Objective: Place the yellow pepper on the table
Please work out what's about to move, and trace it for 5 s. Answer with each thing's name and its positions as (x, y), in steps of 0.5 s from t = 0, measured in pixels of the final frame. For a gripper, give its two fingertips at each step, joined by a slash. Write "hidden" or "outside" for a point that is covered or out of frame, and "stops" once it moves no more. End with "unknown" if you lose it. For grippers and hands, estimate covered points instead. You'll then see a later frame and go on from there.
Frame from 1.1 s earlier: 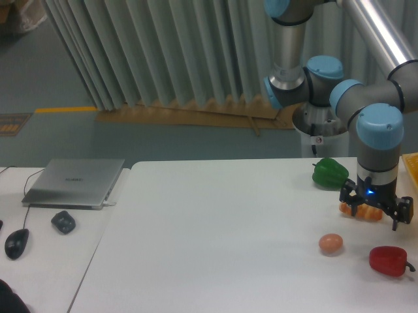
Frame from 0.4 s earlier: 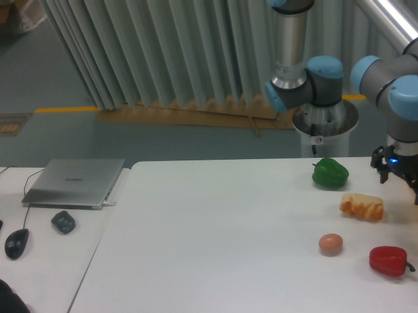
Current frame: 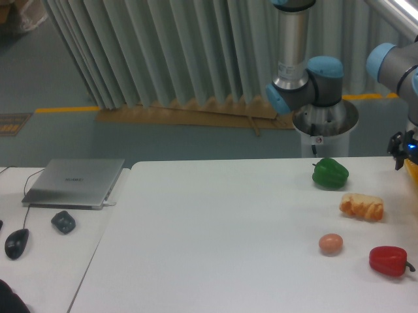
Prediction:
gripper: outside/(401, 172) outside outside outside outside outside outside outside outside outside outside

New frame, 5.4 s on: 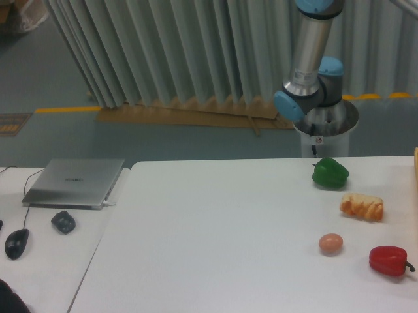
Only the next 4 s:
yellow bell pepper: hidden hidden (417, 168) (400, 177) (383, 200) (377, 216) (373, 224) (384, 230) (393, 232)
gripper: outside outside outside/(416, 162) (415, 185)/(386, 176) (393, 206)/(366, 199) (395, 223)/(366, 217) (381, 229)/(354, 222) (391, 228)/(350, 218) (394, 212)/(353, 203)

